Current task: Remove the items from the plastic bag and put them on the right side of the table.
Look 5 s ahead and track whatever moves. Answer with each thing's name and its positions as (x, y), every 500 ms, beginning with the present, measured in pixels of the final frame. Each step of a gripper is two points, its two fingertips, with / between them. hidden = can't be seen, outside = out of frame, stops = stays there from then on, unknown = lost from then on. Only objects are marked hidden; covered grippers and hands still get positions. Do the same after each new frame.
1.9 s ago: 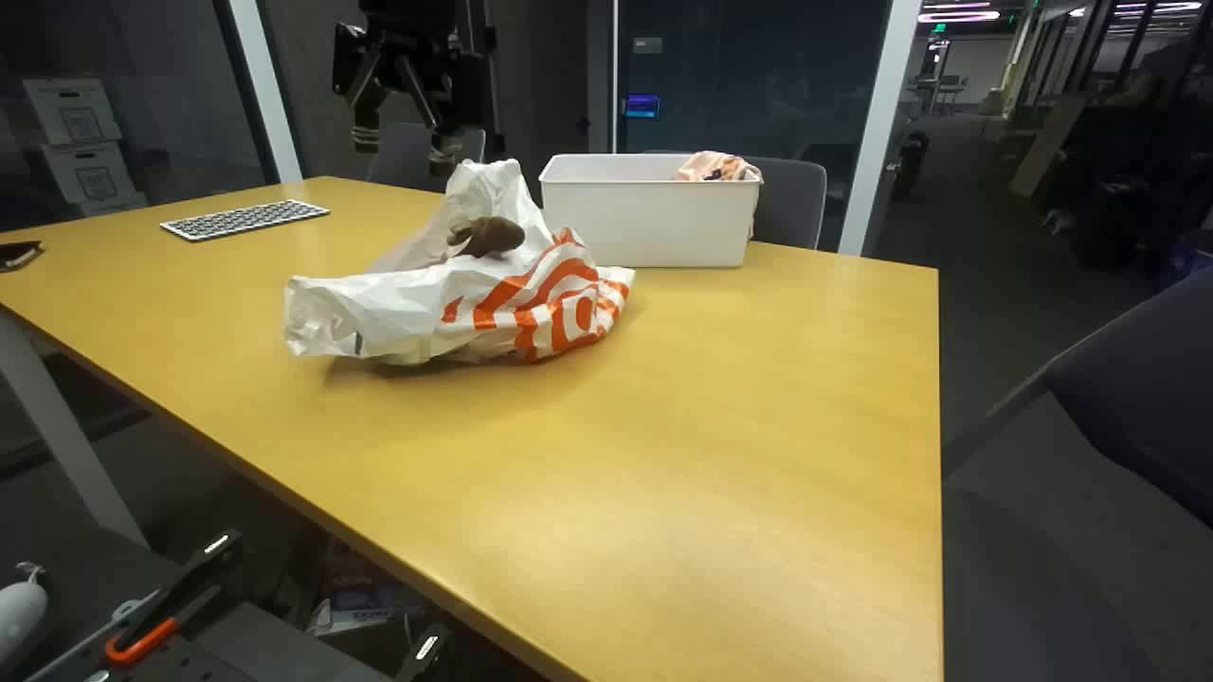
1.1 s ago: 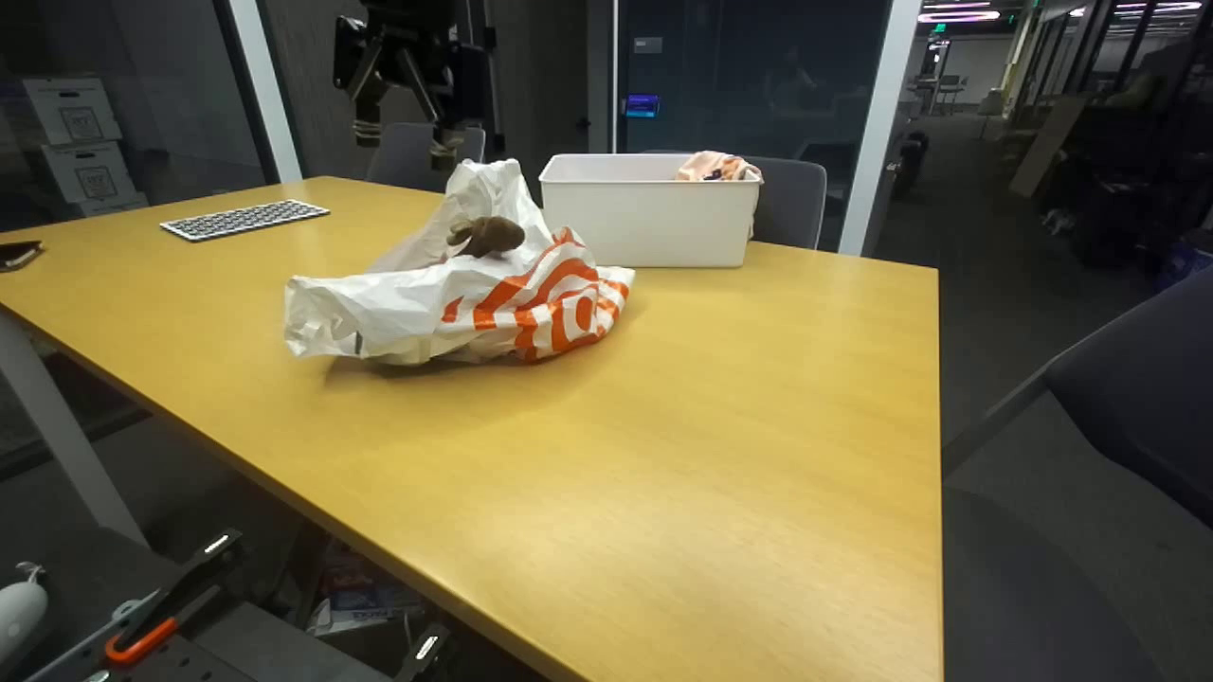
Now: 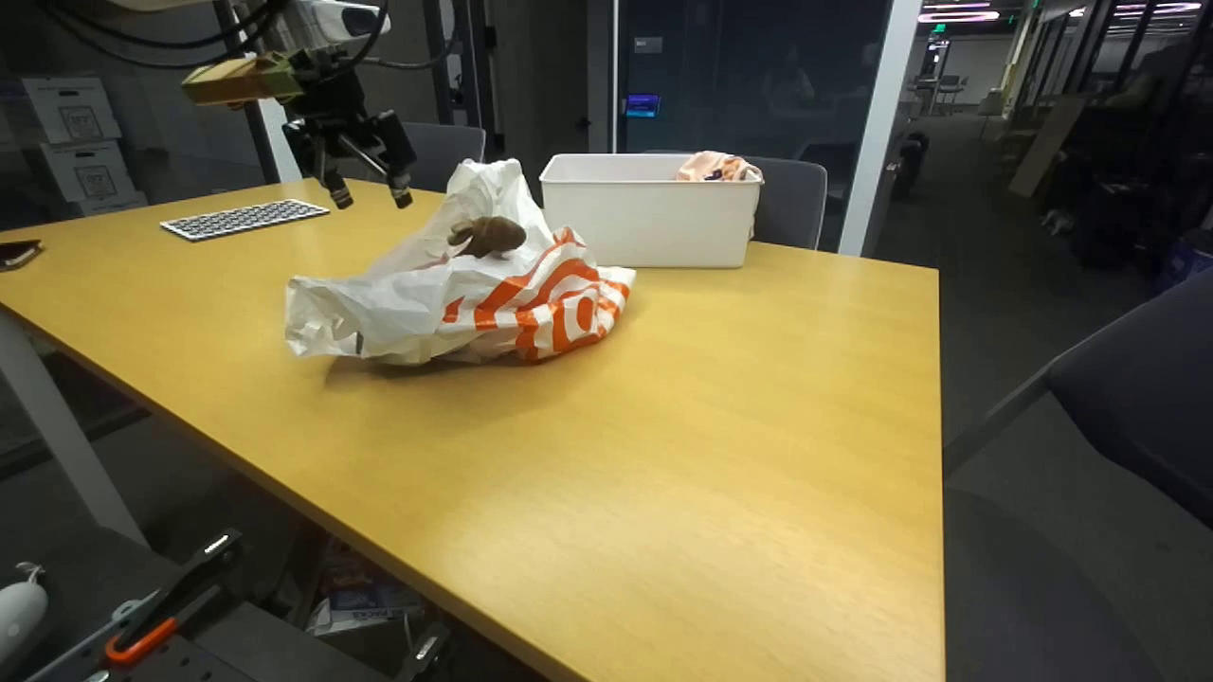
brown plush moose: (481, 252) (481, 252) (490, 264) (493, 270) (496, 276) (511, 271) (527, 265) (545, 266) (598, 313) (606, 329) (640, 353)
gripper: (406, 204)/(351, 206) (487, 200)/(439, 217) (510, 241)/(463, 254) (506, 273)/(476, 281) (505, 270)/(499, 272) (495, 190)/(492, 191) (495, 105)/(492, 106) (550, 232)/(549, 231) (611, 284)/(610, 284) (596, 305)/(591, 303) (525, 183)/(507, 193)

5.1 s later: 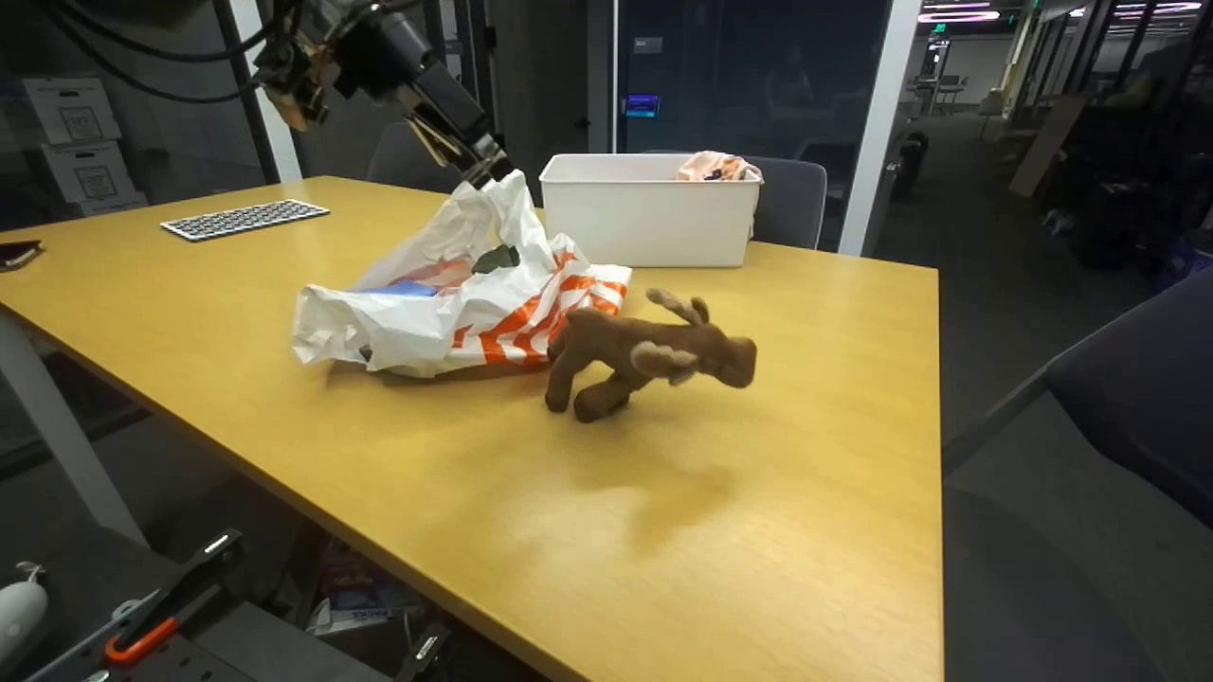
brown plush moose: (644, 356) (673, 400) (673, 400) (673, 400) (673, 400) (673, 400) (673, 400) (673, 400) (673, 400) (673, 400) (668, 432)
red plush radish with green leaves: (498, 275) (498, 275) (498, 275) (499, 276) (502, 280) (499, 277) (483, 258) (484, 243) (519, 233) (555, 222) (614, 324)
gripper: (507, 174)/(487, 184) (446, 187)/(409, 188) (453, 254)/(408, 248) (501, 281)/(455, 279) (521, 299)/(479, 299) (513, 305)/(496, 305) (496, 297)/(492, 296) (442, 206)/(436, 203) (427, 97)/(419, 94) (527, 164)/(521, 163) (608, 234)/(598, 234)

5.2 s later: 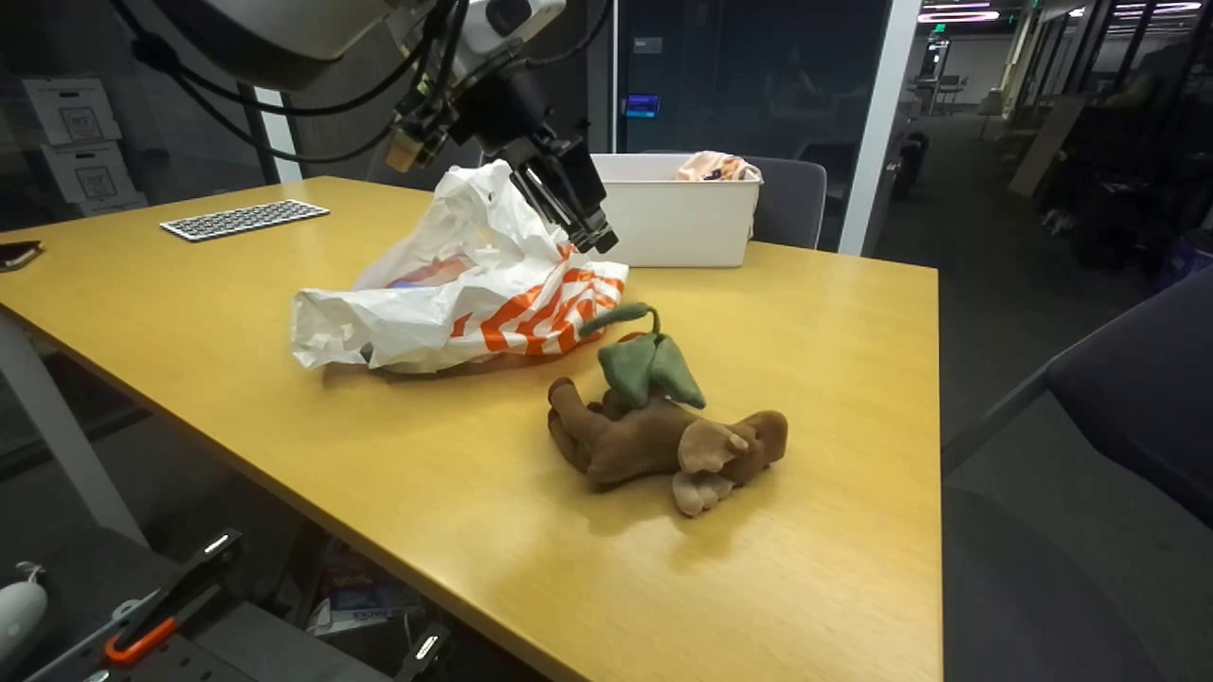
small Play-Doh tub with orange lid: hidden hidden hidden hidden hidden hidden hidden hidden (504, 214) (520, 268) (536, 321)
gripper: (610, 247)/(591, 248) (532, 208)/(490, 204) (408, 233)/(357, 224) (432, 282)/(379, 273) (465, 313)/(414, 303) (476, 332)/(435, 323) (469, 319)/(441, 313) (467, 208)/(437, 204) (540, 217)/(516, 214) (625, 284)/(601, 281) (587, 239)/(550, 235)

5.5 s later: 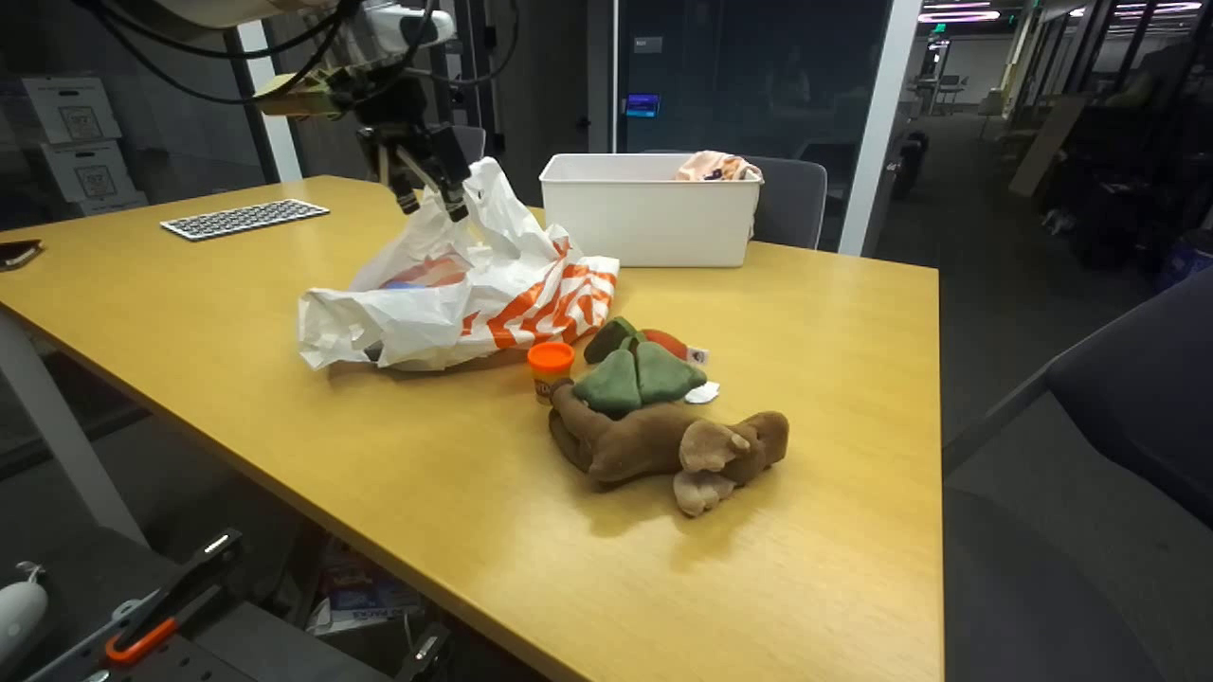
blue sponge: (404, 296) (404, 296) (404, 296) hidden hidden (411, 271) (475, 241) (543, 209) (627, 277) (675, 349) (675, 349)
gripper: (463, 218)/(418, 213) (389, 254)/(333, 242) (401, 296)/(344, 282) (409, 315)/(354, 300) (405, 320)/(376, 312) (405, 288)/(399, 286) (445, 218)/(440, 217) (532, 215)/(528, 216) (612, 279)/(604, 280) (569, 266)/(545, 265) (454, 212)/(419, 199)

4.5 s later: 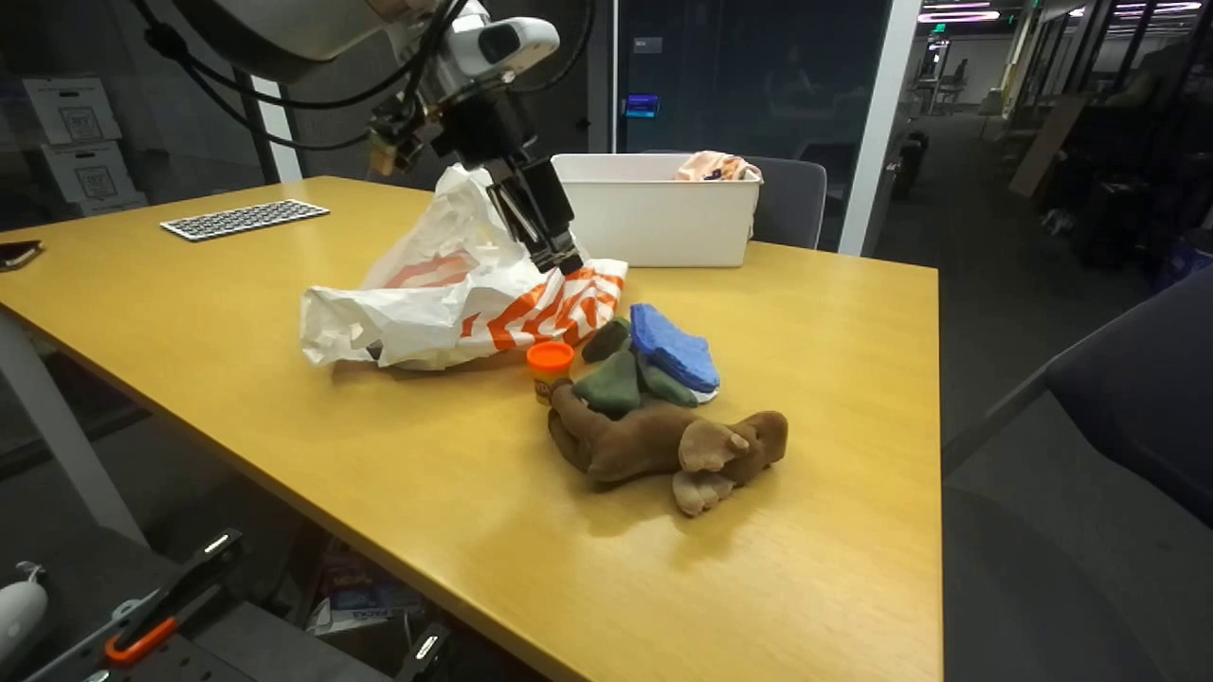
black whiteboard eraser: hidden hidden hidden hidden hidden hidden hidden hidden (404, 341) (420, 336) (462, 269)
gripper: (575, 271)/(552, 270) (463, 215)/(428, 203) (381, 213)/(334, 195) (406, 277)/(361, 257) (438, 313)/(403, 289) (423, 327)/(402, 300) (387, 322)/(378, 294) (380, 346)/(373, 317) (421, 367)/(413, 334) (441, 359)/(437, 342) (438, 270)/(431, 260)

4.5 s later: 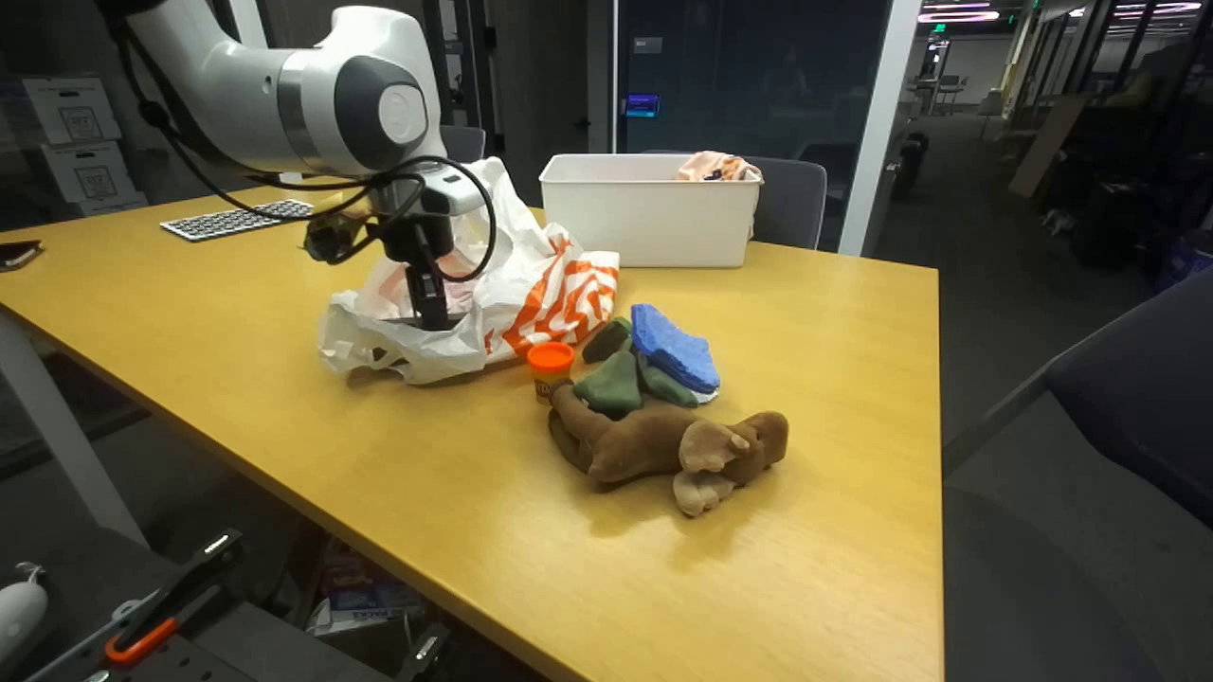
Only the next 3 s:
black whiteboard eraser: (421, 335) (465, 264) (510, 193) (584, 263) (587, 317) stops
gripper: (442, 356)/(437, 340) (438, 263)/(431, 253) (531, 204)/(523, 196) (611, 276)/(605, 267) (629, 281)/(613, 263) (485, 235)/(475, 220) (393, 182)/(396, 180)

